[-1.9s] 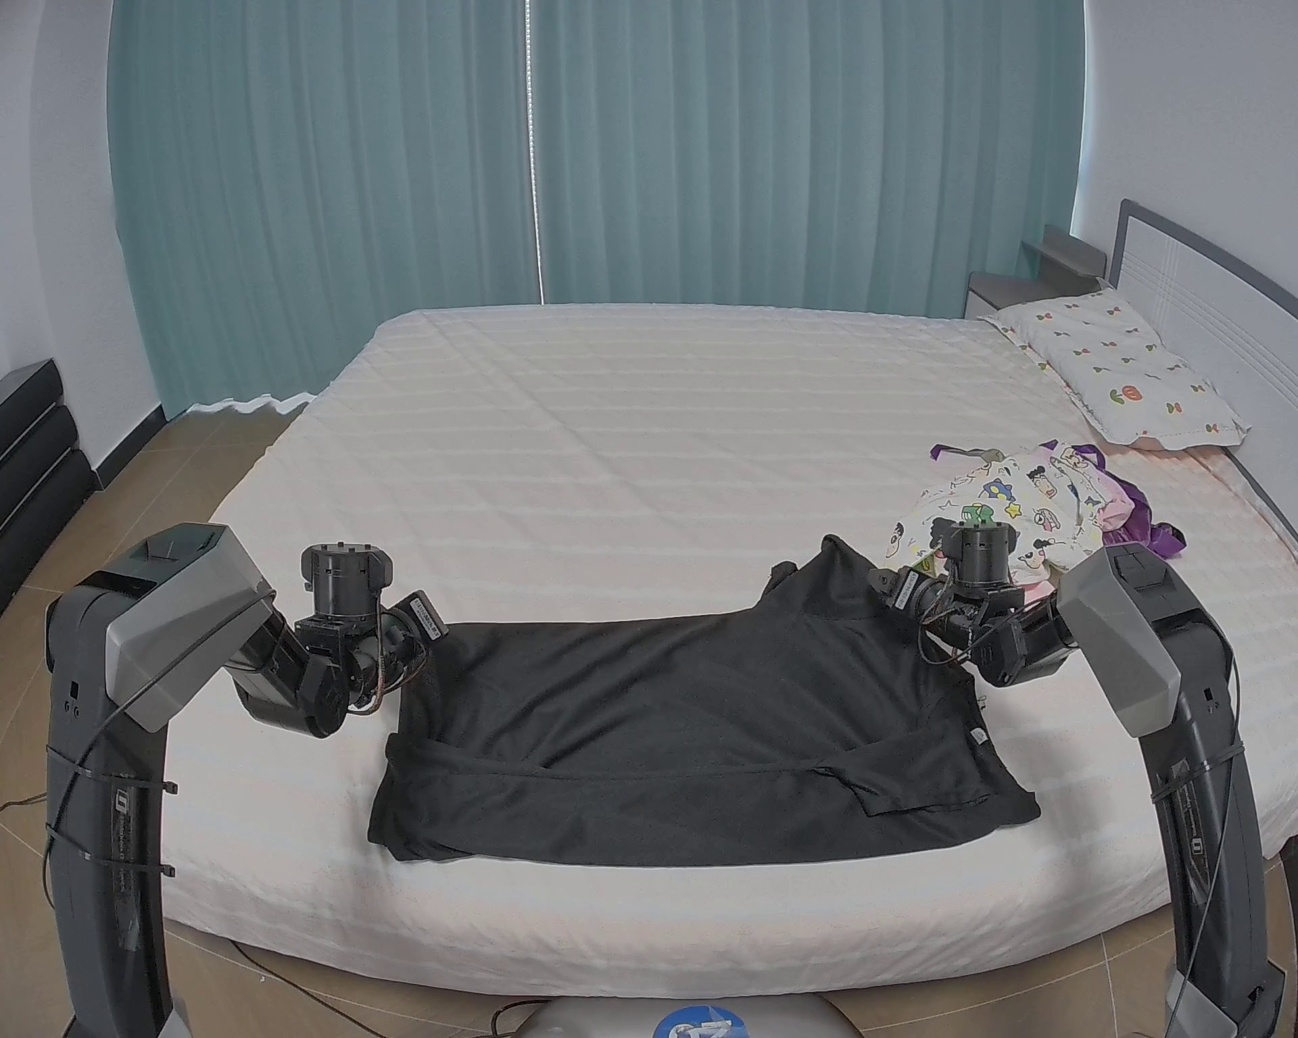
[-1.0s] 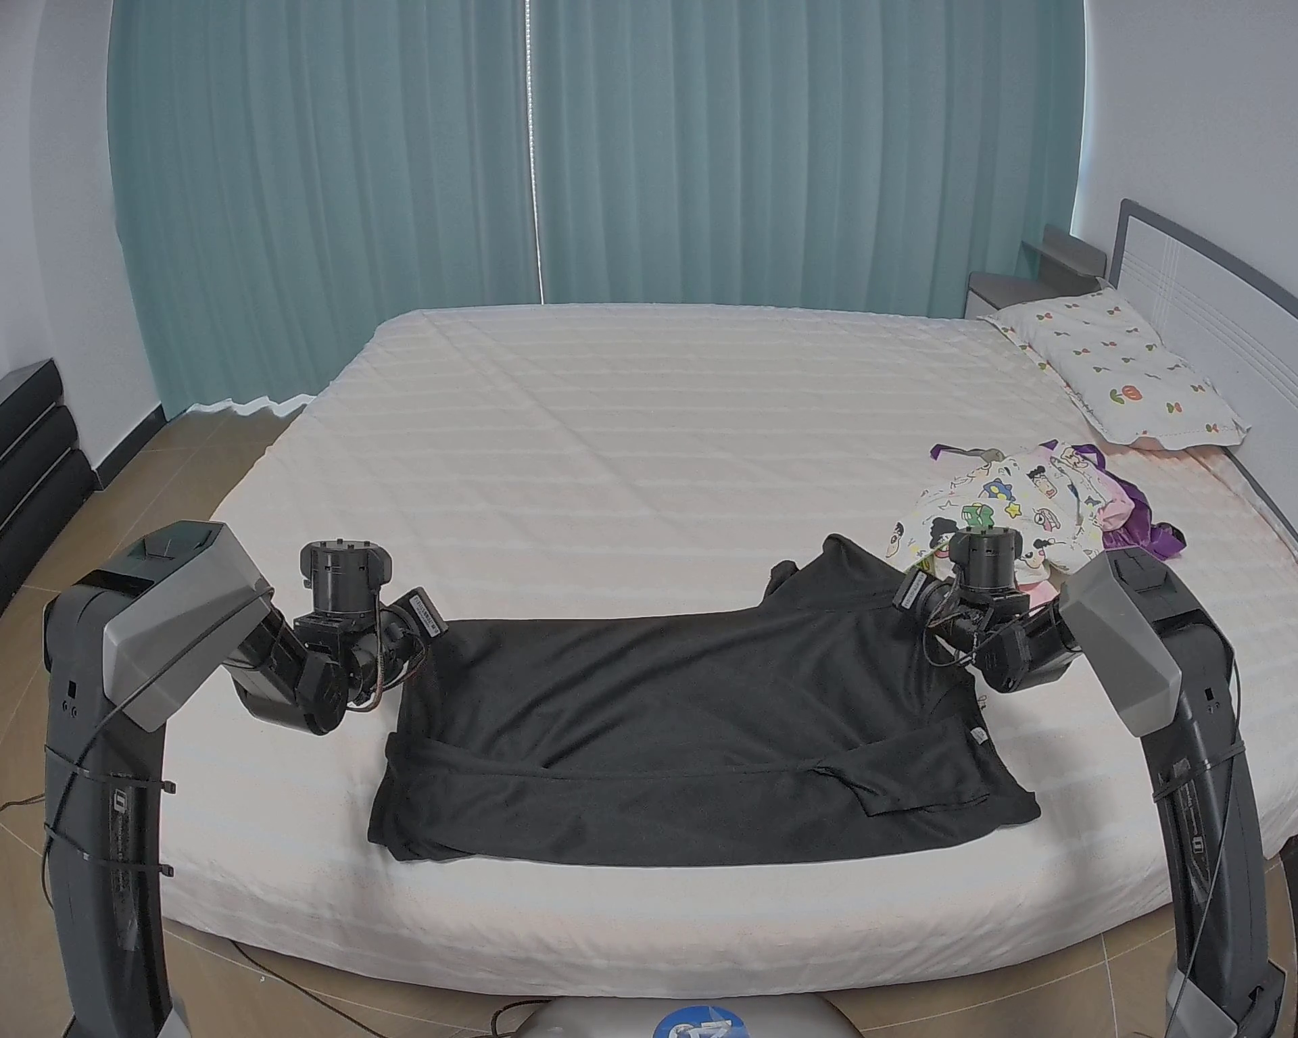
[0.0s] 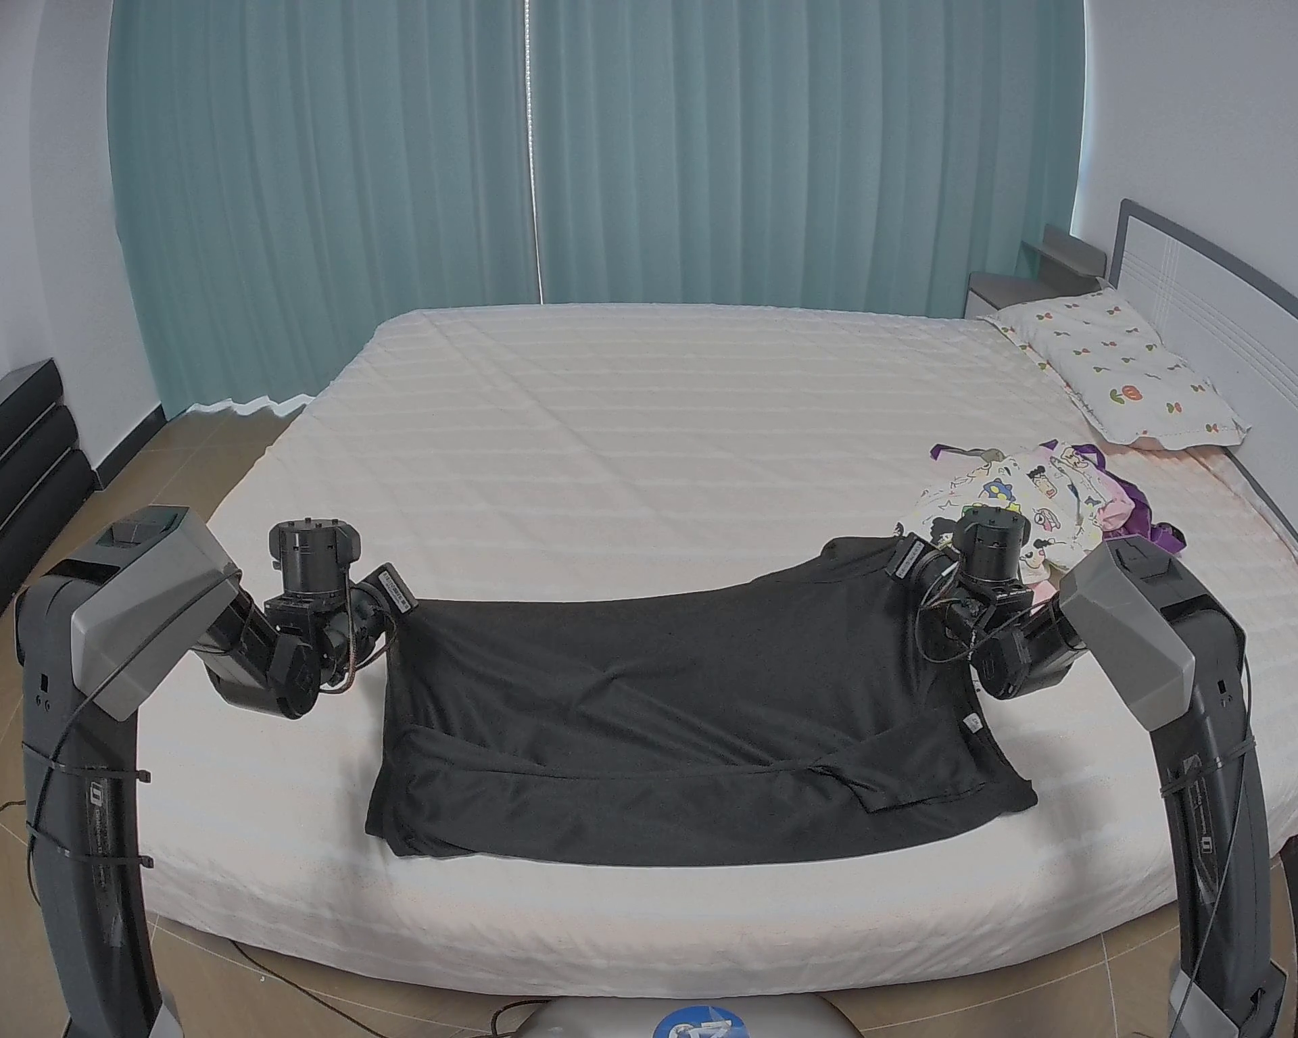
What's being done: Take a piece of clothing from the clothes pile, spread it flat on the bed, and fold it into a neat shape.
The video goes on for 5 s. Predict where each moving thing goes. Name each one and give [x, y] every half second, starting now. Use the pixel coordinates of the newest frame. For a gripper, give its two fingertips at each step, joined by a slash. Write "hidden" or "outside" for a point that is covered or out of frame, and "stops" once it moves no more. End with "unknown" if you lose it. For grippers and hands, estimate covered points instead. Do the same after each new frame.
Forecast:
black shirt: [706, 714] [702, 695] [702, 701] [703, 724] [704, 746] stops
robot's left gripper: [385, 595]/[389, 592] [379, 580]/[383, 577] [380, 587]/[385, 584] [374, 608]/[379, 605] [368, 660]/[372, 657] [366, 712]/[387, 700] [329, 712]/[390, 665] [350, 732]/[395, 668] [366, 757]/[409, 691] [368, 764]/[411, 698] [368, 767]/[411, 702]
robot's right gripper: [908, 539]/[911, 541] [942, 522]/[944, 524] [939, 534]/[942, 536] [955, 578]/[959, 580] [961, 640]/[965, 642] [940, 669]/[970, 684] [943, 616]/[999, 657] [901, 615]/[959, 655] [864, 621]/[924, 655] [871, 637]/[908, 658] [906, 653]/[909, 655]

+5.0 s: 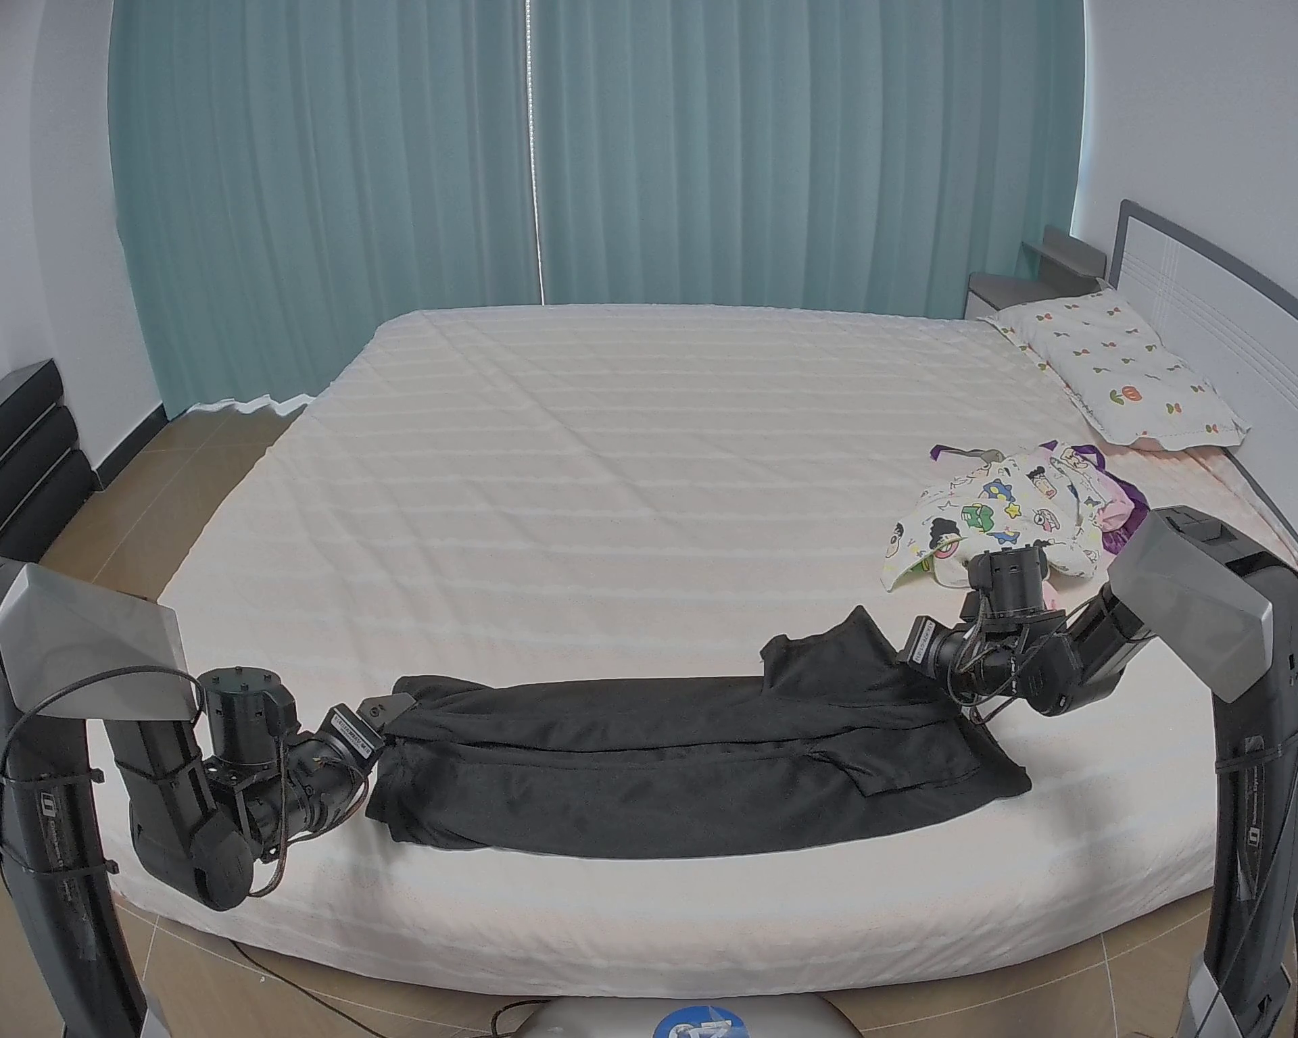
black shirt: [710, 754] [709, 758] [708, 760] [706, 748] [704, 722] stops
robot's left gripper: [368, 767]/[411, 702] [369, 770]/[412, 705] [368, 776]/[412, 711] [374, 792]/[420, 728] [385, 801]/[435, 741] [390, 780]/[440, 720] [400, 790]/[432, 754] [382, 778]/[385, 775] [369, 784]/[372, 781] [343, 806]/[390, 766] [384, 806]/[436, 742]
robot's right gripper: [906, 653]/[909, 655] [936, 664]/[940, 666] [921, 657]/[971, 686] [947, 693]/[998, 754] [969, 697]/[1011, 767] [965, 704]/[1007, 773] [965, 707]/[1007, 776] [966, 710]/[1008, 780] [964, 716]/[1007, 785] stops

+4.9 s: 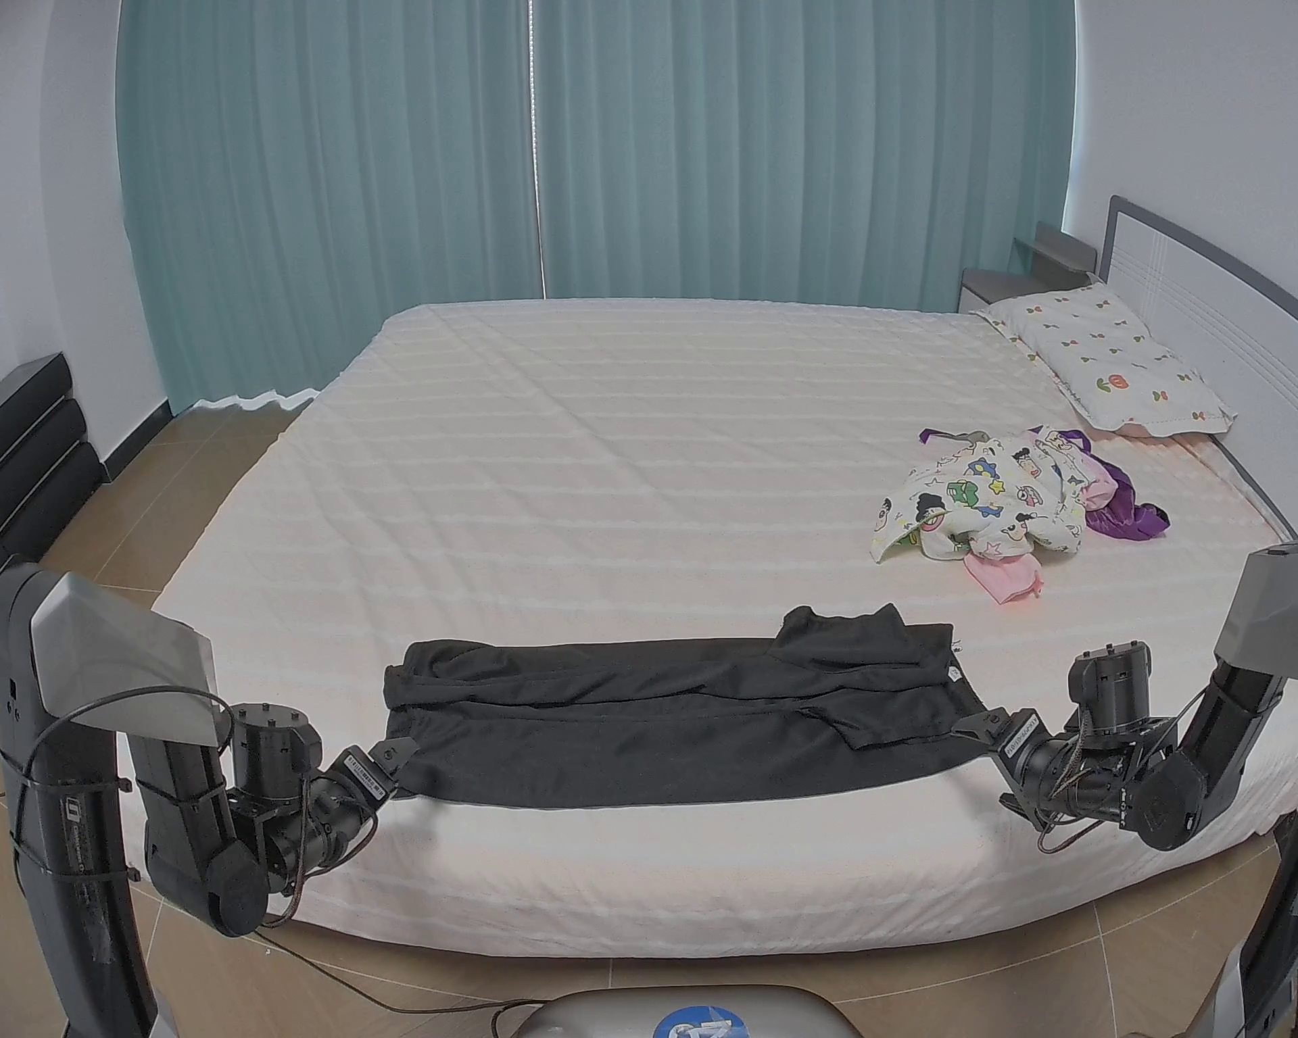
robot's left gripper: [366, 805]/[419, 744] [412, 800]/[466, 738] [409, 795]/[463, 734] [427, 773]/[432, 768] [422, 768]/[425, 765] [421, 765]/[424, 761] [418, 762]/[421, 758] [410, 764]/[413, 760] [389, 779]/[392, 776] [375, 809]/[417, 775] [334, 791]/[397, 742]
robot's right gripper: [960, 725]/[1004, 792] [957, 726]/[1001, 794] [954, 729]/[999, 796] [951, 739]/[997, 805] [942, 712]/[980, 783] [933, 693]/[969, 762] [942, 721]/[949, 734] [958, 745]/[960, 749] [974, 770]/[977, 774] [948, 757]/[991, 808] [1001, 702]/[1046, 767]

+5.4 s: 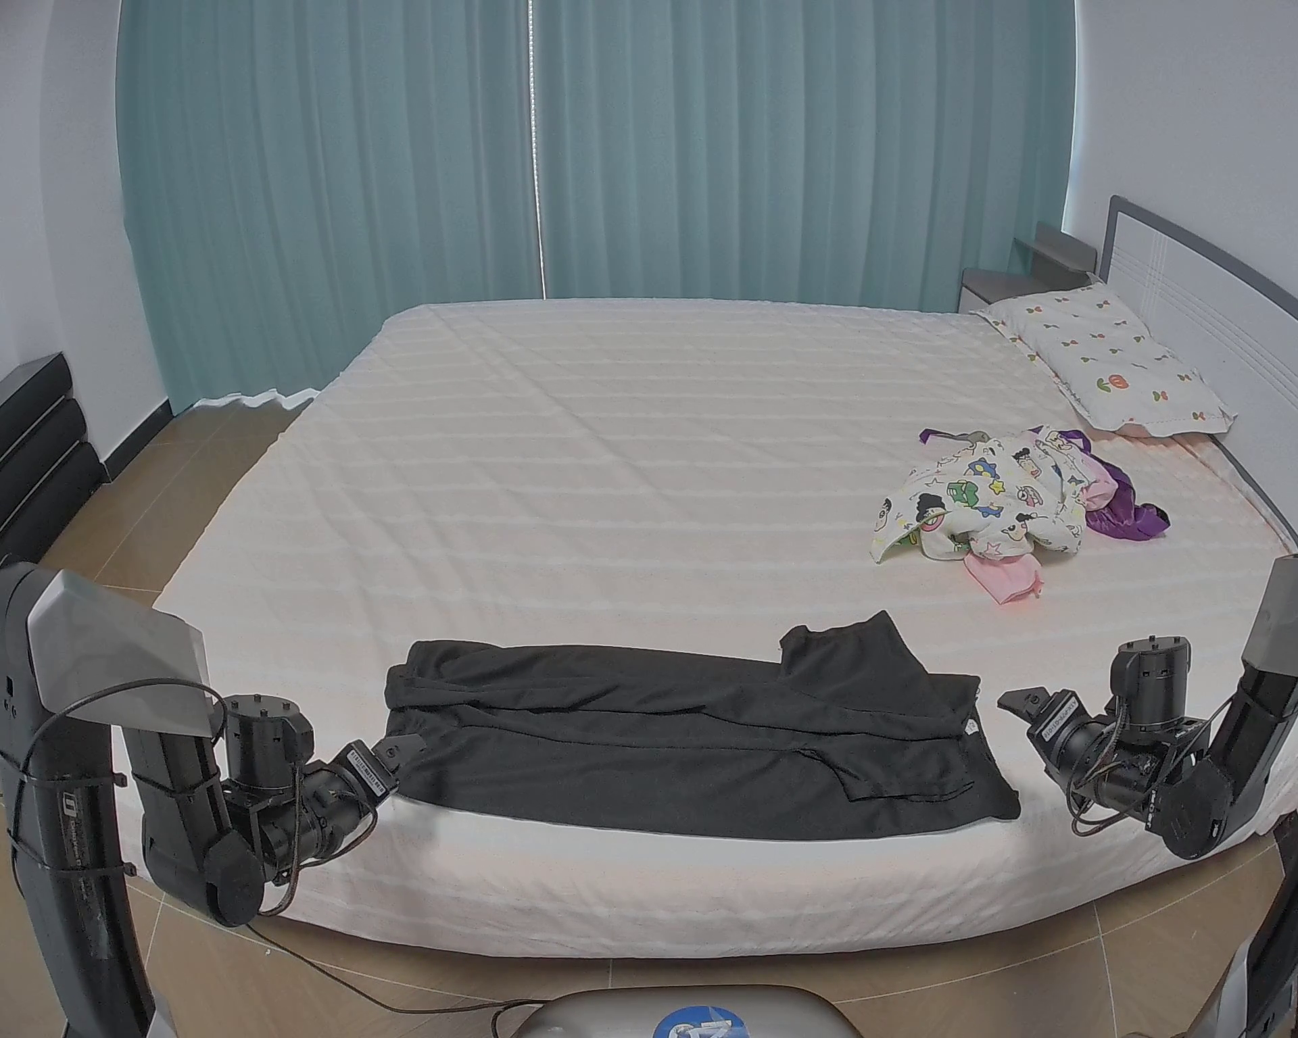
black shirt: [706, 736] [705, 737] [704, 738] [704, 738] [704, 757] [704, 785] [704, 799] stops
robot's left gripper: [365, 796]/[421, 743] [378, 790]/[381, 788] [365, 808]/[385, 792] [332, 783]/[392, 733] [328, 774]/[388, 724] [324, 765]/[384, 714] [330, 727]/[392, 678] [382, 671]/[445, 634] [392, 684]/[459, 669] [394, 701]/[461, 685] [403, 684]/[406, 683]
robot's right gripper: [1005, 697]/[1049, 763] [1001, 702]/[1045, 767] [998, 708]/[1042, 772] [996, 712]/[1041, 776] [992, 714]/[1037, 777] [991, 714]/[1036, 778] [986, 718]/[1032, 781] [977, 726]/[1025, 787] stops

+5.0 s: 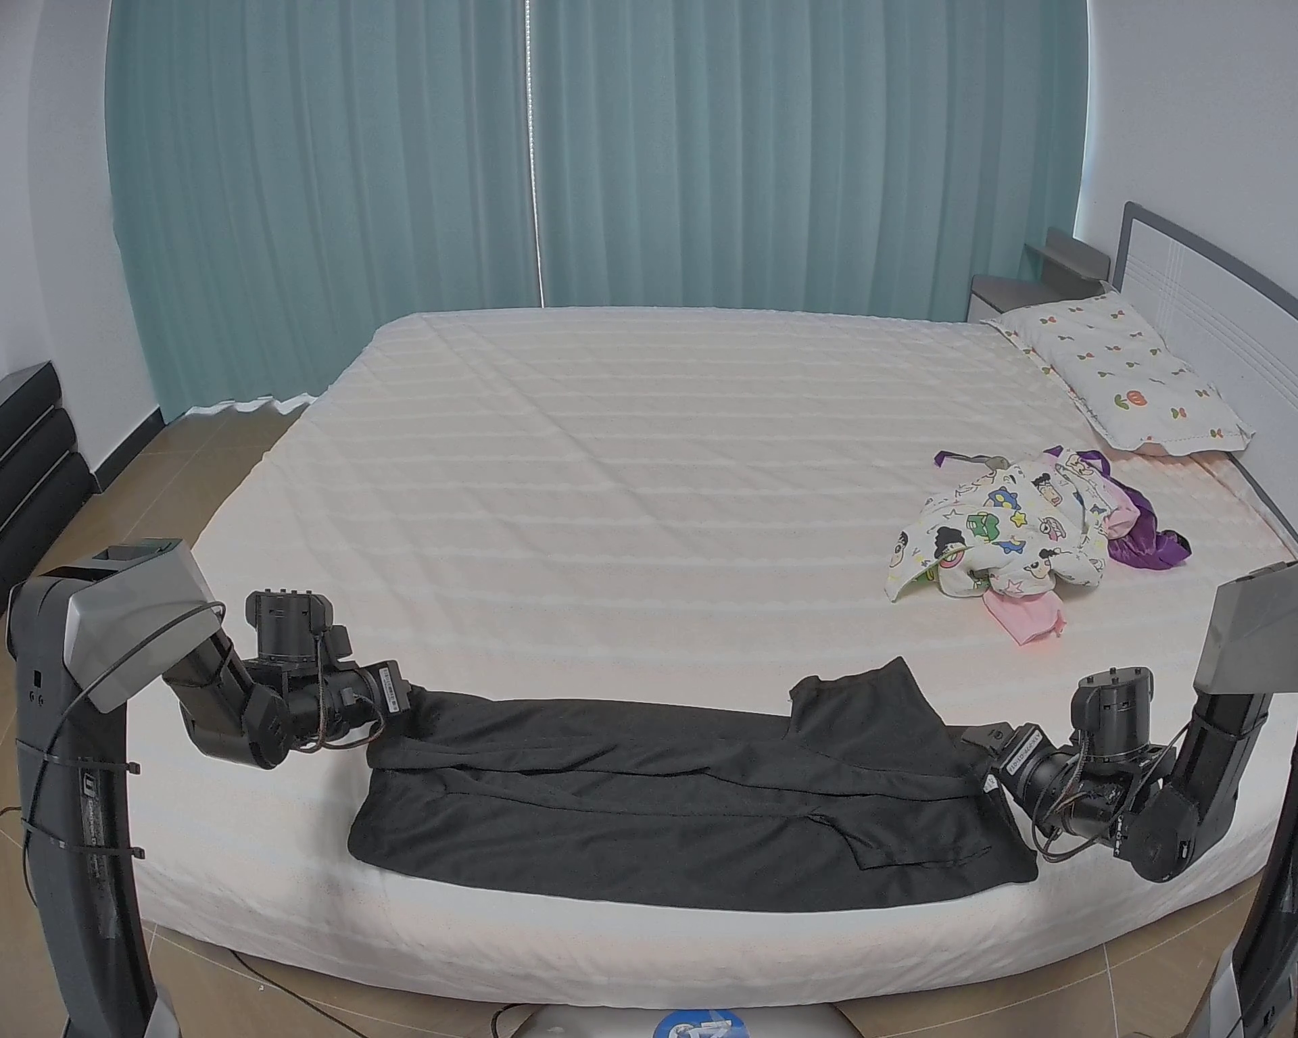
robot's left gripper: [403, 684]/[406, 683] [384, 651]/[388, 649] [362, 668]/[411, 650] [355, 676]/[420, 644] [409, 706]/[480, 674] [409, 767]/[484, 741] [392, 740]/[468, 710] [446, 715]/[521, 677] [454, 776]/[532, 742] [457, 738]/[537, 700] [552, 726]/[635, 691]

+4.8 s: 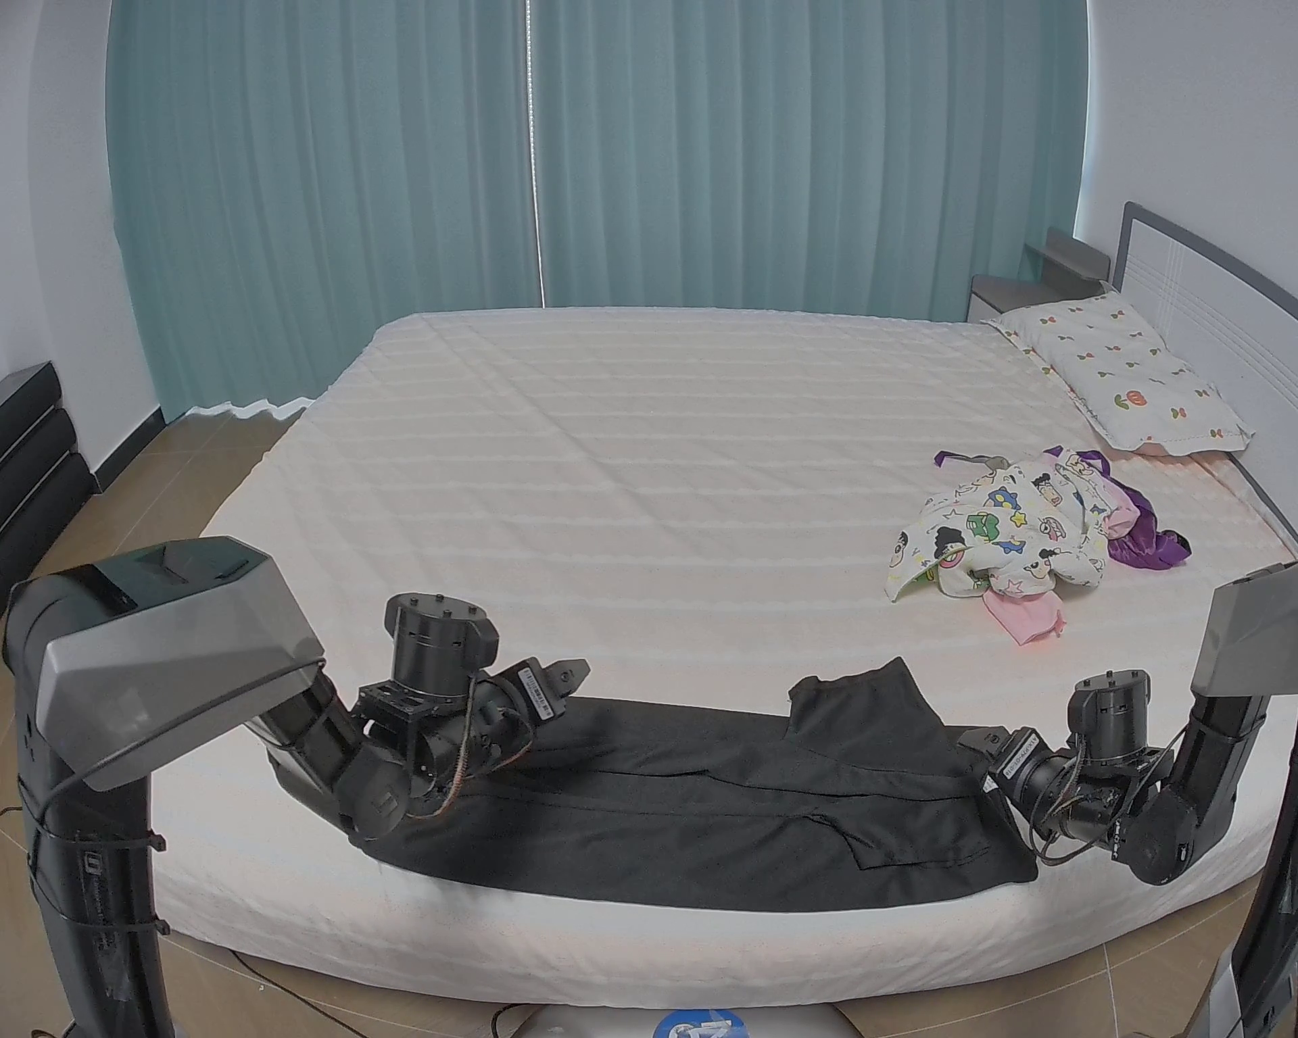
robot's left gripper: [514, 710]/[594, 670] [578, 764]/[664, 734] [562, 794]/[654, 767] [605, 730]/[692, 691] [620, 780]/[706, 746] [570, 788]/[657, 753] [406, 750]/[478, 705] [379, 758]/[448, 711] [388, 758]/[430, 731] [386, 750]/[390, 748] [387, 756]/[391, 753]

